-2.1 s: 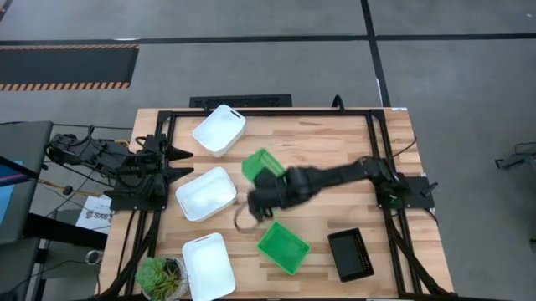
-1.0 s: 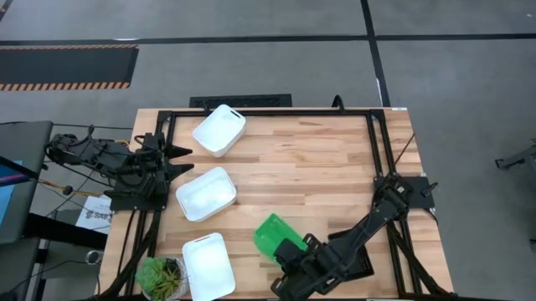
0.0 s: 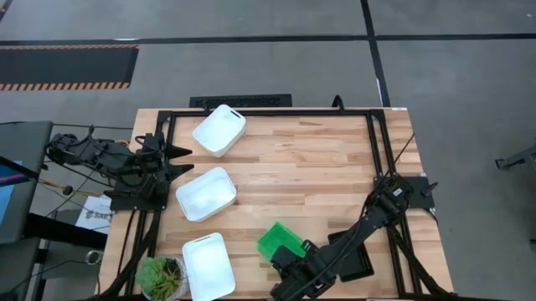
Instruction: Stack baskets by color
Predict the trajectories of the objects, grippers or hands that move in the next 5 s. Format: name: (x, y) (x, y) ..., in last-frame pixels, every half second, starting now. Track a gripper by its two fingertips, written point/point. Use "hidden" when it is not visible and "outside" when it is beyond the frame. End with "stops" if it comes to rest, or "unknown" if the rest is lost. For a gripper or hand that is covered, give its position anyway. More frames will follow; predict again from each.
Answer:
robot's left gripper: (192, 153)/(194, 165) (192, 153)/(194, 165) (192, 153)/(194, 165) (192, 153)/(194, 165) (192, 153)/(194, 165) (192, 153)/(194, 165) (193, 154)/(194, 167) (193, 154)/(194, 167) (188, 141)/(193, 153) stops
robot's right gripper: (289, 271)/(289, 271) (289, 271)/(289, 271) (290, 269)/(291, 268) (290, 268)/(291, 267) (290, 270)/(293, 266) (282, 274)/(288, 265) (256, 243)/(261, 234) (233, 203)/(237, 194) (224, 176)/(228, 167) (224, 192)/(225, 182) (218, 205)/(216, 196)

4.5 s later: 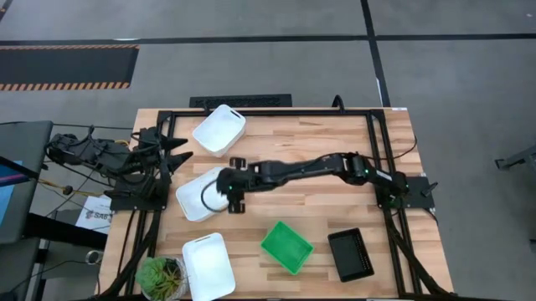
white plastic basket: (206, 194) (206, 194) (206, 194) (206, 194) (206, 194) (208, 193) (208, 184) (207, 206) (212, 250) (221, 275) (219, 272)
robot's left gripper: (188, 141)/(193, 153) (187, 140)/(192, 151) (187, 139)/(192, 148) (185, 136)/(190, 143) (184, 134)/(190, 141) stops
robot's right gripper: (224, 192)/(225, 182) (218, 205)/(216, 196) (217, 210)/(214, 201) (221, 210)/(218, 202) (224, 208)/(220, 200) (225, 208)/(222, 203) (222, 202)/(222, 202) (227, 220)/(227, 219) (231, 243)/(231, 243) (234, 266)/(234, 266) (233, 262)/(232, 262)

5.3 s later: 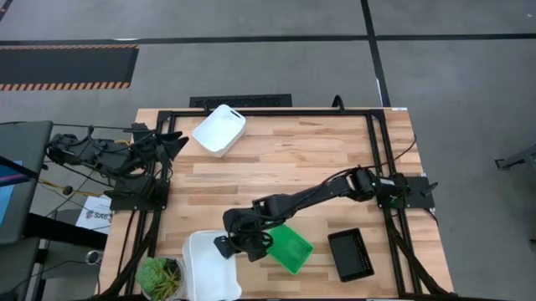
white plastic basket: (215, 267) (219, 268) (223, 265) (226, 265) (230, 266) (230, 266) (227, 266) stops
white plastic basket: (209, 268) (210, 268) (215, 269) (220, 269) (225, 268) stops
robot's right gripper: (227, 258)/(227, 259) (233, 258)/(232, 258) (238, 253)/(237, 254) (240, 250)/(236, 252) (242, 248)/(239, 251) (242, 248)/(239, 250) (243, 244)/(236, 248) (240, 240)/(226, 237) (270, 216)/(269, 203) (252, 240)/(256, 226) (242, 257)/(250, 243)

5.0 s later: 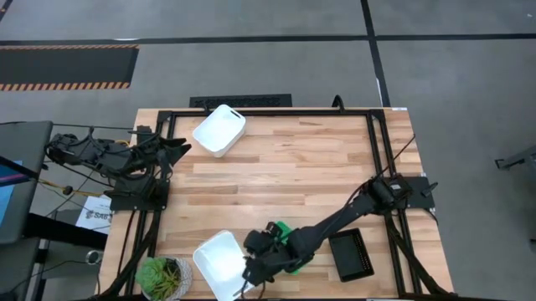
white plastic basket: (225, 266) (225, 266) (230, 264) (236, 270) (235, 267) (239, 270) (240, 270) (242, 270) (243, 270) (245, 267) (249, 266)
white plastic basket: (225, 267) (225, 267) (230, 265) (236, 271) (235, 268) (239, 271) (240, 271) (242, 271) (243, 270) (245, 268) (249, 267)
robot's right gripper: (242, 257)/(250, 243) (239, 256)/(246, 243) (242, 256)/(247, 247) (242, 250)/(243, 248) (240, 246)/(240, 245) (245, 252)/(245, 252) (249, 251)/(249, 251) (249, 252)/(250, 247) (250, 254)/(251, 248) (256, 248)/(256, 248) (261, 248)/(261, 248)

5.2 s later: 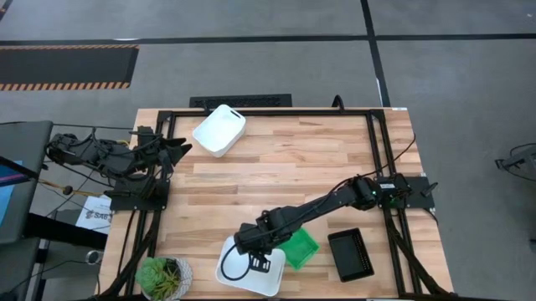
white plastic basket: (250, 266) (250, 265) (250, 265) (233, 257) (214, 246) (209, 242) stops
white plastic basket: (250, 267) (250, 266) (250, 266) (233, 258) (214, 247) (209, 243) stops
robot's left gripper: (186, 140)/(192, 146) (186, 140)/(192, 146) (187, 142)/(192, 147) (188, 143)/(193, 149) (188, 144)/(193, 149) (187, 143)/(192, 149) (186, 142)/(192, 150) (183, 128)/(193, 133) (196, 95)/(201, 95) (208, 99)/(209, 99) (209, 106)/(209, 106)
robot's right gripper: (260, 248)/(260, 247) (260, 251)/(263, 241) (283, 285)/(286, 277) (265, 291)/(268, 284) (236, 270)/(238, 263) (220, 185)/(222, 178) (219, 142)/(223, 130) (238, 161)/(240, 150) (267, 186)/(268, 174) (273, 202)/(273, 191) (279, 217)/(279, 208)

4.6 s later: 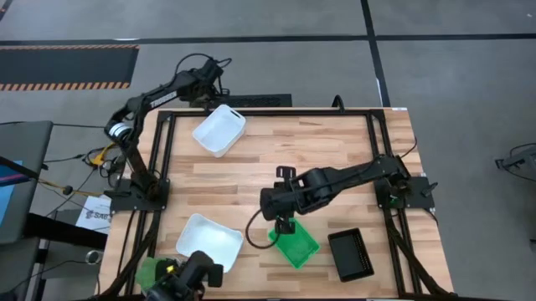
white plastic basket: (219, 130) (219, 130) (219, 130) (219, 130) (243, 149) (266, 167) (271, 171) (270, 171) (270, 171) (274, 178) (260, 179)
robot's left gripper: (208, 100)/(208, 100) (209, 106)/(209, 106) (211, 111)/(211, 111) (208, 115)/(208, 115) (215, 128)/(215, 128) (246, 153)/(246, 153) (245, 166)/(245, 166) (205, 146)/(205, 147) (199, 153)/(201, 159) stops
robot's right gripper: (273, 205)/(274, 195) (280, 219)/(280, 210) (282, 225)/(282, 216) (283, 227)/(283, 218) (284, 230)/(284, 221) (284, 229)/(284, 220) (288, 203)/(290, 195) (309, 173)/(318, 162) (287, 173)/(300, 172) (280, 180)/(289, 179) (273, 170)/(273, 170)

